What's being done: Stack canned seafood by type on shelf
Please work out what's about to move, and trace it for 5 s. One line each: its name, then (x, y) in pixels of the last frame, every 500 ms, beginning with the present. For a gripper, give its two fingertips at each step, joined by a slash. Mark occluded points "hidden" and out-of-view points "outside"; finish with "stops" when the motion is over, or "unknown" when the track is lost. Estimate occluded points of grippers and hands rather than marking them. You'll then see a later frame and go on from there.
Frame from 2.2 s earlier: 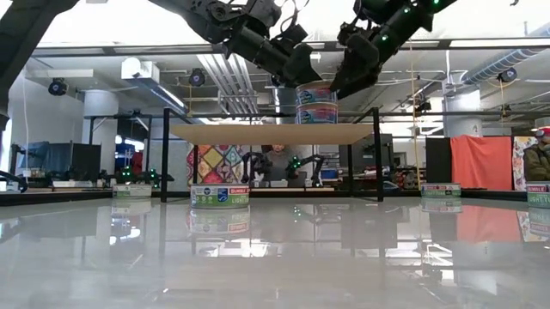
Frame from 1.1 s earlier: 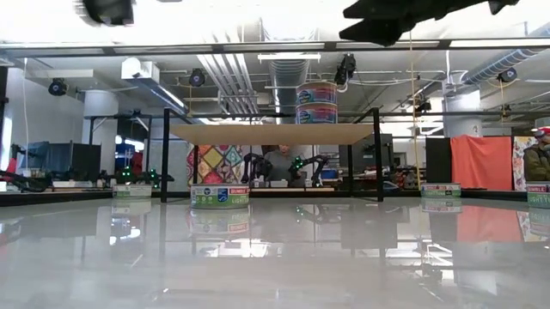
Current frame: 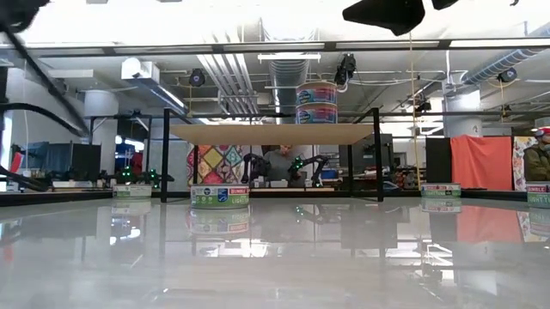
blue Wild Planet salmon can: hidden hidden hidden hidden hidden hidden hidden (137, 140) (164, 159) (181, 185) (180, 198)
robot's left gripper: outside outside outside outside outside outside outside outside (184, 148)/(163, 185) (170, 133)/(129, 174) (102, 119)/(73, 142)
robot's right gripper: outside/(342, 15) outside/(338, 20) outside/(341, 28) outside/(342, 29) (370, 9)/(345, 38) (374, 20)/(349, 48) (375, 22)/(350, 50) (364, 18)/(346, 42) (373, 20)/(344, 50) (354, 65)/(314, 91) (277, 169)/(268, 162)

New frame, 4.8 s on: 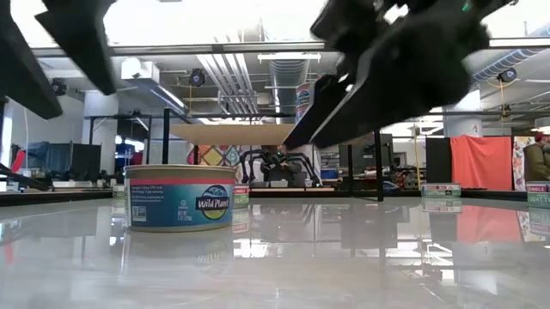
blue Wild Planet salmon can: (180, 198) (180, 198) (190, 198) (190, 198) (190, 198) (190, 198) (191, 198) (204, 196) (216, 188) (243, 147) (302, 36)
robot's left gripper: (110, 93)/(58, 114) (120, 167)/(109, 194) (154, 155)/(162, 180) (122, 141)/(124, 159) (127, 170)/(128, 191) (129, 211)/(114, 233) (171, 197)/(163, 220) (193, 186)/(192, 206) (170, 179)/(160, 198) (140, 159)/(130, 175) (180, 163)/(169, 170)
robot's right gripper: (311, 147)/(286, 148) (249, 194)/(257, 183) (263, 193)/(265, 185) (254, 190)/(250, 183) (271, 215)/(255, 217) (227, 219)/(218, 211) (179, 223)/(184, 214) (167, 209)/(178, 205) (175, 218)/(182, 211) (222, 160)/(215, 166) (286, 50)/(288, 60)

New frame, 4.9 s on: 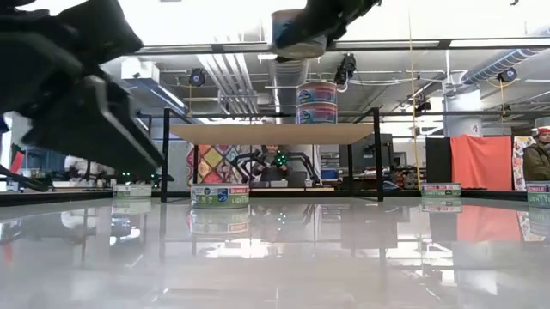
blue Wild Planet salmon can: (299, 33) (312, 48) (319, 61) (318, 70) stops
robot's left gripper: (164, 163)/(154, 172) (233, 92)/(230, 91) (261, 34)/(265, 29) (291, 30)/(295, 24) (304, 49)/(313, 44) (312, 50)/(314, 48) (321, 67)/(321, 67) (319, 71)/(319, 71) (321, 58)/(321, 58) (330, 73)/(330, 73) (325, 79)/(325, 79)
robot's right gripper: (278, 48)/(278, 61) (297, 54)/(300, 63) (299, 74)/(299, 86) (301, 80)/(301, 92) stops

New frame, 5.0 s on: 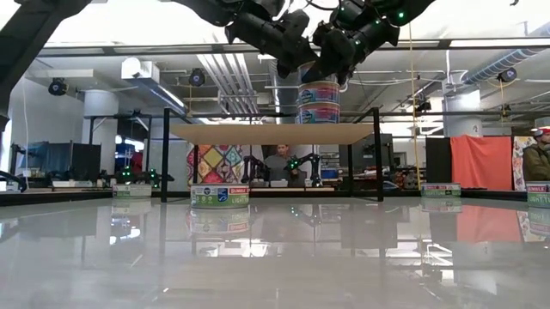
robot's right gripper: (303, 79)/(303, 91) (304, 79)/(304, 91) (306, 79)/(307, 90) (311, 74)/(311, 87) (307, 71)/(308, 83) (307, 75)/(307, 87) (304, 73)/(305, 87) (304, 75)/(305, 87) (303, 75)/(305, 88) (309, 70)/(309, 83) (318, 75)/(315, 88)

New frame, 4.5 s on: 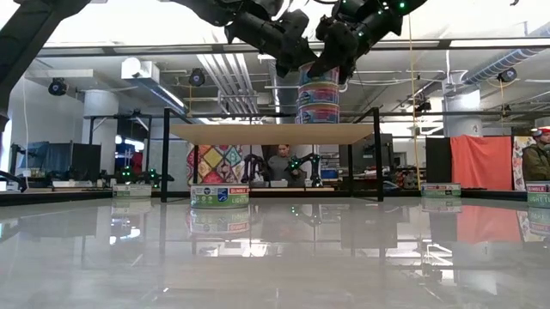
blue and pink salmon can: (319, 94) (320, 94) (322, 94) (322, 94) (321, 94) (322, 93) (324, 93) (324, 93) (325, 94) (327, 93) (330, 92)
blue and pink salmon can: (319, 115) (321, 115) (322, 114) (322, 114) (321, 114) (322, 113) (324, 113) (325, 114) (326, 114) (328, 114) (331, 113)
robot's left gripper: (325, 84)/(325, 84) (325, 85)/(325, 85) (322, 85)/(322, 85) (320, 88)/(320, 88) (319, 89)/(319, 89) (319, 89)/(319, 89) (318, 90)/(318, 90) (323, 70)/(323, 70) (337, 60)/(337, 60) (343, 77)/(343, 77) (342, 86)/(342, 86)
robot's right gripper: (309, 70)/(309, 83) (318, 75)/(315, 88) (313, 77)/(310, 90) (308, 79)/(303, 94) (311, 73)/(305, 89) (316, 73)/(310, 89) (320, 80)/(314, 95) (320, 83)/(314, 95) (319, 84)/(314, 96) (320, 83)/(315, 96) (327, 78)/(322, 93)

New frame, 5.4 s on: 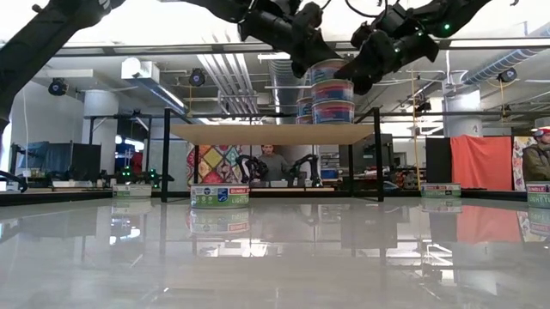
blue Wild Planet salmon can: (331, 73) (331, 74) (329, 74) (328, 75) (326, 76) (319, 76) (319, 76) (319, 76) (319, 76) (319, 76) hidden
blue and pink salmon can: (333, 92) (332, 93) (330, 93) (328, 94) (326, 95) (319, 95) (319, 95) (319, 95) (319, 95) (319, 95) hidden
blue and pink salmon can: (333, 113) (333, 113) (331, 114) (329, 114) (326, 114) (320, 115) (320, 115) (320, 115) (320, 115) (320, 115) hidden
robot's left gripper: (339, 88)/(339, 88) (338, 88)/(338, 88) (336, 67)/(336, 67) (324, 24)/(324, 24) (288, 33)/(288, 33) (271, 48)/(271, 48) (224, 104)/(224, 104) (220, 160)/(220, 160) (214, 186)/(214, 186) (169, 157)/(169, 157) (142, 189)/(142, 189)
robot's right gripper: (336, 79)/(330, 93) (351, 82)/(344, 96) (355, 94)/(351, 103) (353, 106)/(352, 108) (344, 116)/(343, 117) (345, 102)/(346, 104) (362, 40)/(357, 57) (388, 13)/(376, 43) (375, 64)/(368, 92) (298, 168)/(299, 167) (273, 188)/(267, 184)

